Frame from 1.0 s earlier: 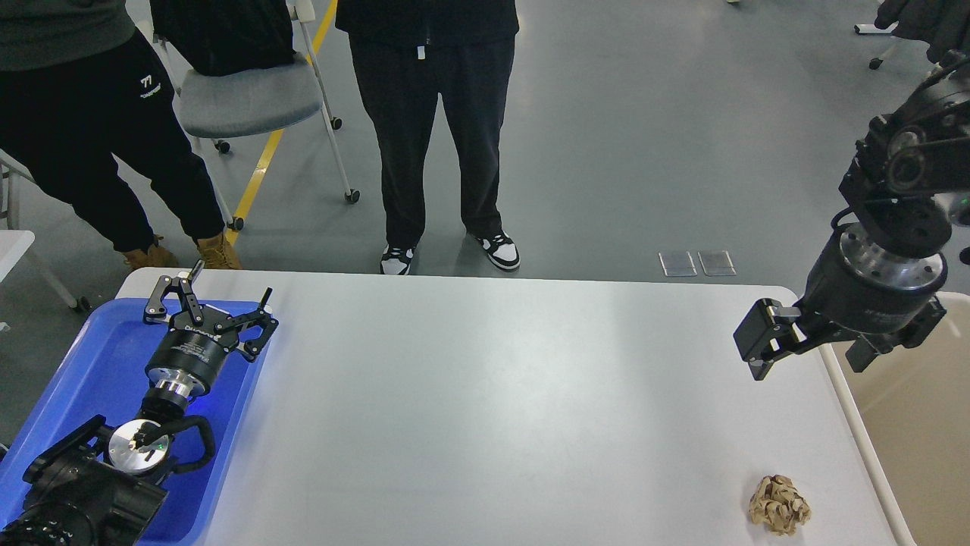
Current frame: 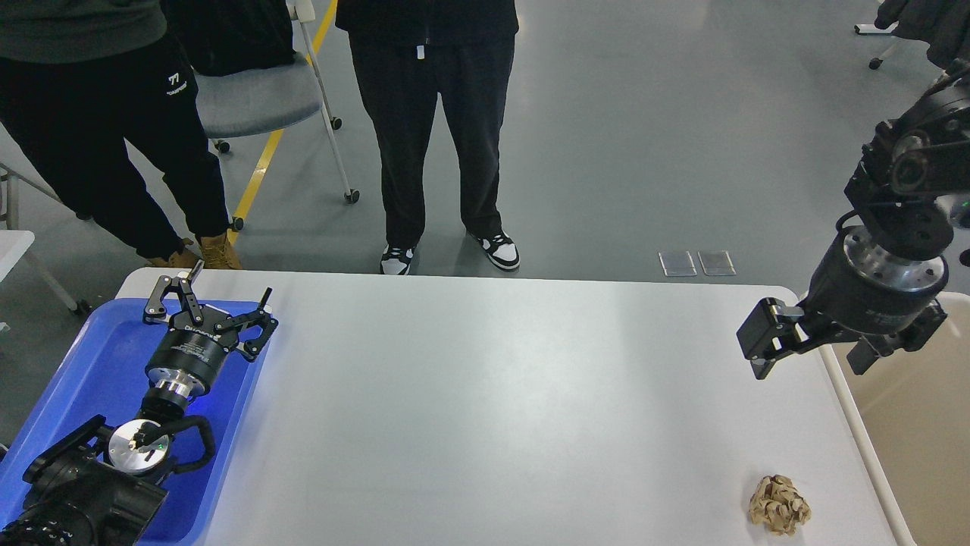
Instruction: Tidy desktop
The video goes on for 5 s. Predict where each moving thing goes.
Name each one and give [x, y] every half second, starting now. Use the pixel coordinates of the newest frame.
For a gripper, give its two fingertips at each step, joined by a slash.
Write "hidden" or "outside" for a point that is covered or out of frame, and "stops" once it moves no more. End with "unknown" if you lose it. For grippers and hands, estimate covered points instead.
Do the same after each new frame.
robot's right gripper: [738, 358]/[824, 358] [754, 396]/[834, 394] [736, 463]/[806, 462] [742, 489]/[809, 487] [751, 492]/[817, 489] [756, 492]/[788, 491] [777, 493]/[777, 493] [846, 450]/[846, 450] [937, 296]/[937, 296] outside outside

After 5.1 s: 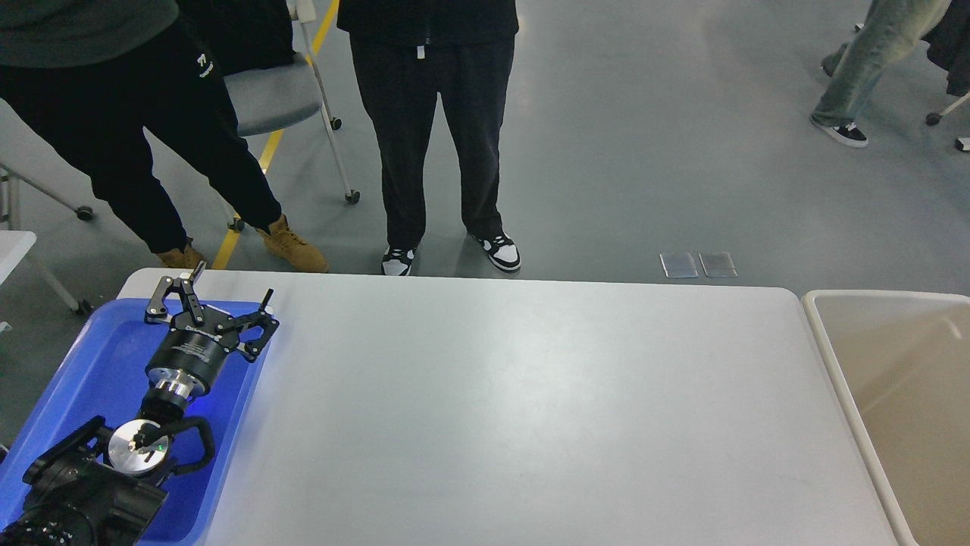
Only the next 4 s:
crumpled brown paper ball: hidden [961, 322] [951, 411] [937, 447] hidden hidden hidden hidden hidden
robot's right gripper: outside outside outside outside outside [889, 212]/[866, 270] [767, 153]/[726, 206] [714, 212]/[670, 257] [721, 233]/[672, 273]

